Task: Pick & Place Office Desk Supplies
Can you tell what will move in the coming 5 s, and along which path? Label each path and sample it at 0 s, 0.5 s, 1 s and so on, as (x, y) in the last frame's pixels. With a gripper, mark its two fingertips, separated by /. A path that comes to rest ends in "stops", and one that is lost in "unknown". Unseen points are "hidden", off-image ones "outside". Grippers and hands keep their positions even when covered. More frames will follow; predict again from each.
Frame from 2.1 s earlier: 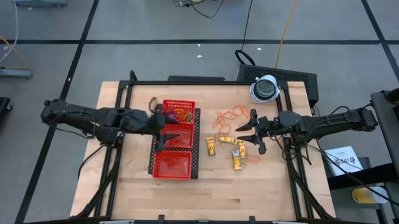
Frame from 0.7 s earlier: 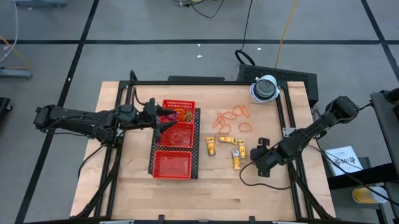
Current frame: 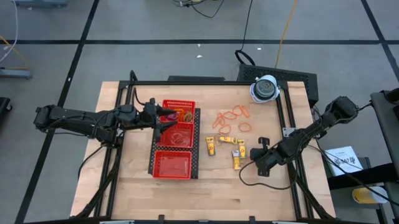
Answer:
orange rubber band: hidden (251, 151) (243, 142) (237, 132) (233, 130) stops
robot's left gripper: (176, 112)/(178, 122) (176, 112)/(178, 122) (176, 112)/(178, 122) (176, 111)/(178, 121) (190, 112)/(191, 122) (212, 123)/(212, 134) (228, 126)/(229, 138) (231, 126)/(232, 138) stops
robot's right gripper: (258, 157)/(258, 157) (255, 153)/(255, 153) (247, 142)/(247, 142) (239, 132)/(239, 132) (236, 131)/(236, 131) (236, 130)/(236, 130) (234, 132)/(234, 132) stops

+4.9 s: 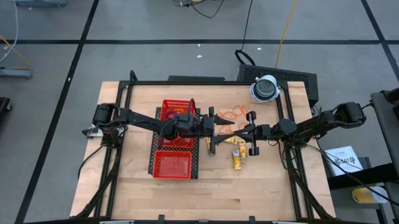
orange rubber band: (231, 131) (231, 131) (230, 130) (216, 127) (189, 123) (179, 128) (183, 131) stops
robot's left gripper: (233, 124)/(234, 136) (233, 128)/(234, 133) (233, 131)/(233, 131) (218, 128)/(218, 128) (192, 124)/(192, 125) (182, 129)/(182, 130) (181, 123)/(182, 130) (167, 111)/(169, 121) (171, 112)/(175, 123) stops
robot's right gripper: (233, 133)/(233, 133) (233, 133)/(233, 133) (233, 132)/(233, 131) (236, 133)/(236, 126) (238, 133)/(238, 126) (238, 132)/(237, 126) (237, 133)/(237, 126) (237, 126)/(239, 120) (240, 129)/(243, 122) (241, 131)/(245, 124) (245, 133)/(246, 129)

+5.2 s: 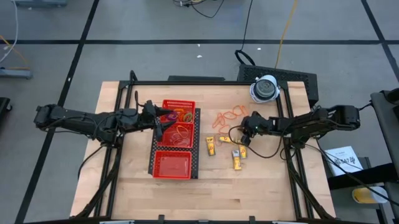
orange rubber band: (245, 128) (240, 126) (233, 123) (231, 124) (232, 128) (233, 129) (228, 131) (217, 132) (213, 133) (212, 132) (205, 131)
robot's left gripper: (173, 111)/(176, 121) (173, 111)/(176, 121) (174, 111)/(178, 120) (186, 112)/(189, 122) (200, 117)/(202, 128) (210, 119)/(212, 131) (221, 125)/(222, 137) (221, 125)/(221, 137) (220, 126)/(221, 138) (220, 131)/(220, 132) (208, 131)/(208, 132)
robot's right gripper: (245, 132)/(246, 130) (240, 127)/(240, 127) (233, 122)/(233, 122) (231, 123)/(231, 123) (233, 128)/(233, 128) (234, 128)/(234, 128) (230, 131)/(230, 131) (216, 132)/(216, 132) (214, 133)/(214, 133) (213, 133)/(213, 133) (226, 130)/(225, 125)

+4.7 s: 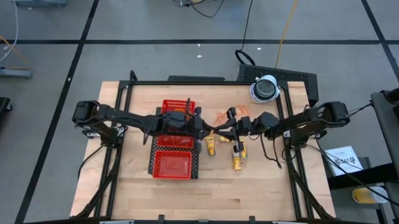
orange rubber band: (211, 132) (201, 131) (190, 129) (183, 129) (185, 133) stops
orange rubber band: (244, 111) (244, 111) (244, 111) (244, 111) (244, 111) (244, 111) (244, 111) (244, 111) (243, 111) (237, 109) (229, 112)
robot's left gripper: (218, 131)/(218, 131) (200, 132)/(200, 133) (180, 129)/(180, 130) (179, 126)/(181, 133) (174, 120)/(175, 132) (164, 110)/(166, 122) (167, 109)/(171, 120) (167, 109)/(171, 120) (167, 109)/(171, 119) (167, 109)/(171, 119) (172, 111)/(177, 122)
robot's right gripper: (216, 132)/(215, 129) (230, 127)/(229, 121) (231, 126)/(230, 120) (230, 126)/(230, 120) (228, 121)/(229, 116) (236, 111)/(240, 108) (242, 115)/(246, 112) (242, 116)/(245, 114) (243, 115)/(243, 115) (237, 110)/(237, 110) (226, 112)/(226, 112)

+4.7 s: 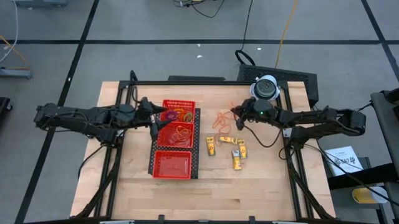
orange rubber band: (233, 108) (227, 114) (222, 120) (218, 123) (213, 127) (209, 130) (207, 130) (205, 129) (194, 123) (180, 132) (181, 133)
robot's left gripper: (168, 109)/(172, 120) (176, 113)/(180, 123) (180, 112)/(185, 124) (183, 110)/(187, 121) (198, 114)/(201, 127) (206, 116)/(208, 130) (208, 115)/(210, 128) (208, 120)/(209, 123) (201, 121)/(201, 122) (183, 130)/(183, 131) (182, 126)/(183, 132)
robot's right gripper: (231, 110)/(231, 110) (224, 113)/(224, 113) (224, 125)/(224, 125) (224, 126)/(224, 126) (214, 128)/(214, 128) (212, 133)/(212, 133) (207, 134)/(207, 134) (206, 134)/(206, 134) (207, 135)/(206, 130) (216, 135)/(214, 126) (216, 136)/(215, 127)

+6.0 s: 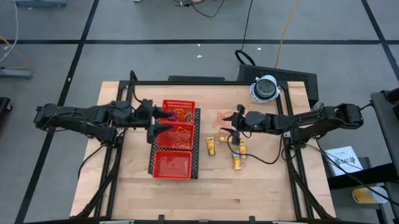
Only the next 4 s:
orange rubber band: (225, 129) (225, 129) (225, 129) (226, 123) (222, 122) (221, 124) (215, 126) (210, 127) (206, 128)
robot's left gripper: (172, 115)/(174, 126) (174, 113)/(176, 124) (177, 114)/(180, 125) (179, 114)/(181, 125) (185, 113)/(188, 124) (205, 121)/(206, 133) (211, 121)/(213, 133) (215, 121)/(217, 133) (215, 125)/(216, 130)
robot's right gripper: (221, 128)/(223, 120) (229, 129)/(231, 123) (230, 129)/(231, 126) (227, 122)/(227, 122) (223, 119)/(223, 119) (224, 125)/(224, 125) (217, 127)/(217, 127) (208, 128)/(208, 128) (208, 129)/(208, 129)

